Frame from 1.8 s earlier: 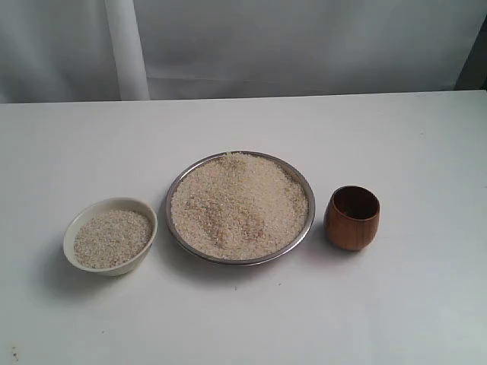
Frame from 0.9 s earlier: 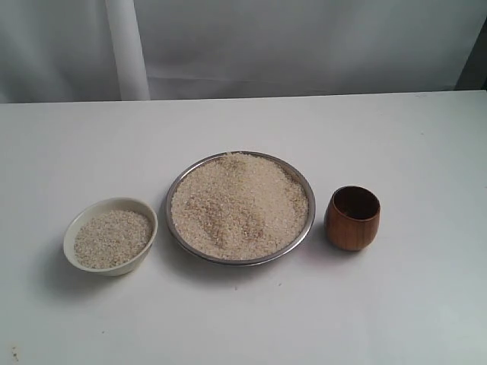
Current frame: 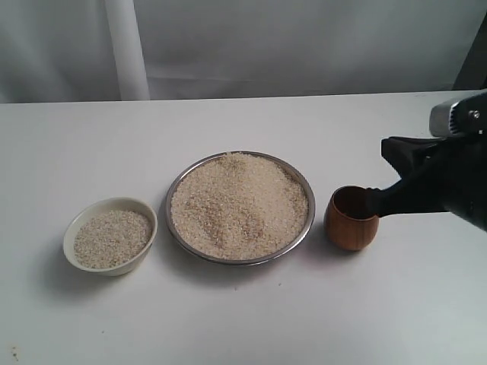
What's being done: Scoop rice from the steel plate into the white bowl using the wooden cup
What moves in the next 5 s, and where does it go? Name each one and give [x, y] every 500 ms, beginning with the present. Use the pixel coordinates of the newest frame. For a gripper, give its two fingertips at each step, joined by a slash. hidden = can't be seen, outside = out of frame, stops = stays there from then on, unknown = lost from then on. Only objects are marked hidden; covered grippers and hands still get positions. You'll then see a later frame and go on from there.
robot's right gripper: [388, 145]/[388, 145] [368, 204]/[368, 204] [377, 257]/[377, 257] [364, 270]/[395, 251] [344, 265]/[408, 230] [331, 204]/[398, 177] [325, 221]/[387, 197] [316, 220]/[375, 198] [318, 221]/[375, 200] [323, 225]/[370, 208] [321, 228]/[363, 210]

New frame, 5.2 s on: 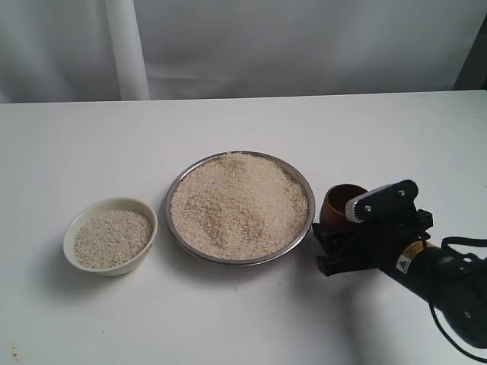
wooden cup: [346, 216] [318, 133] [293, 116] [291, 149] [282, 158] [274, 166] [267, 175] [261, 182] hidden hidden hidden
robot's right gripper: [318, 228]/[360, 208] [326, 152]/[345, 98] [316, 137]/[292, 95] [309, 160]/[281, 124] [304, 168]/[277, 132] [292, 176]/[264, 141] [285, 189]/[257, 153] [281, 197]/[254, 160] [276, 202]/[253, 162] [254, 210]/[237, 166] [246, 218]/[246, 171]

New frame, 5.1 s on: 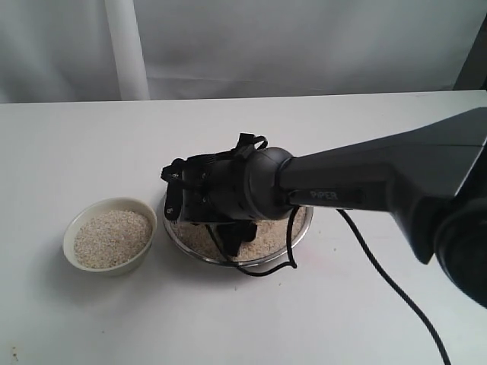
wooden cup: hidden [239, 185] [238, 184] [194, 156] [151, 142] [142, 160] [133, 177] [130, 172] [127, 165] [124, 160] [130, 162]
robot's right gripper: [245, 219]/[251, 172] [237, 218]/[259, 175] [232, 209]/[258, 169] [225, 187]/[247, 143] [135, 171]/[145, 116] [143, 194]/[128, 143] [146, 191]/[117, 148] [150, 182]/[111, 145] [148, 173]/[104, 141] [144, 160]/[94, 133] [145, 152]/[92, 129]

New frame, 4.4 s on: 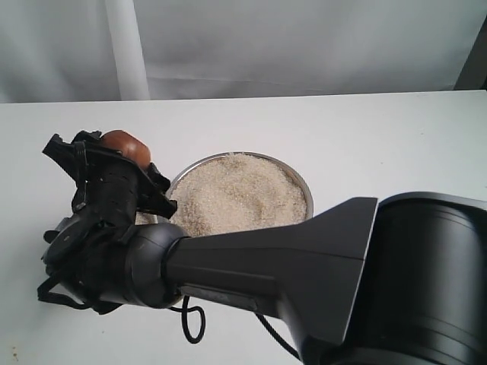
wooden cup: [123, 160] [129, 162] [134, 163] hidden hidden [279, 141] [277, 147] [266, 161] [248, 179] hidden hidden
robot's right gripper: [144, 162]/[95, 134] [145, 152]/[92, 129] [149, 187]/[135, 137] [199, 139]/[202, 81] [286, 127]/[271, 79] [288, 149]/[264, 111] [292, 160]/[267, 125] [286, 167]/[261, 131] [261, 191]/[238, 153] [259, 205]/[243, 162] [248, 216]/[242, 170]

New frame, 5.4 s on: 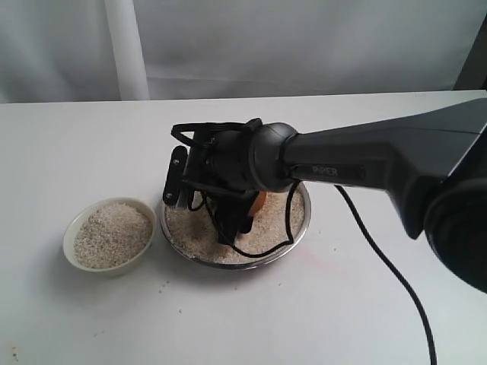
wooden cup: [239, 195] [231, 185] [208, 172] [181, 164] [143, 175] [140, 176] [133, 182] [134, 181] [137, 179] [139, 176] [148, 158]
robot's right gripper: [239, 216]/[247, 171] [230, 207]/[247, 161] [229, 208]/[244, 161] [159, 182]/[169, 126] [149, 196]/[127, 147] [155, 191]/[120, 151] [151, 188]/[111, 153] [144, 180]/[96, 150] [140, 166]/[89, 139] [151, 182]/[115, 142] [158, 191]/[141, 140]

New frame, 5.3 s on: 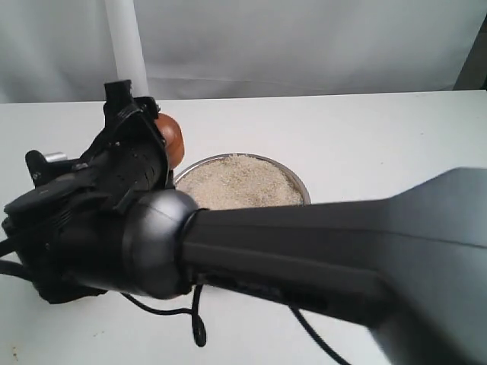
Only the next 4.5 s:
wooden cup: [154, 144] [265, 133] [287, 154] [278, 168] [267, 179] hidden hidden hidden hidden hidden
robot's right gripper: [165, 165]/[152, 109] [297, 139]/[274, 93] [302, 170]/[277, 132] [302, 175]/[275, 137] [285, 191]/[259, 153] [267, 207]/[246, 166] [261, 215]/[243, 172] [247, 218]/[234, 173] [236, 218]/[231, 172] [224, 214]/[238, 169]

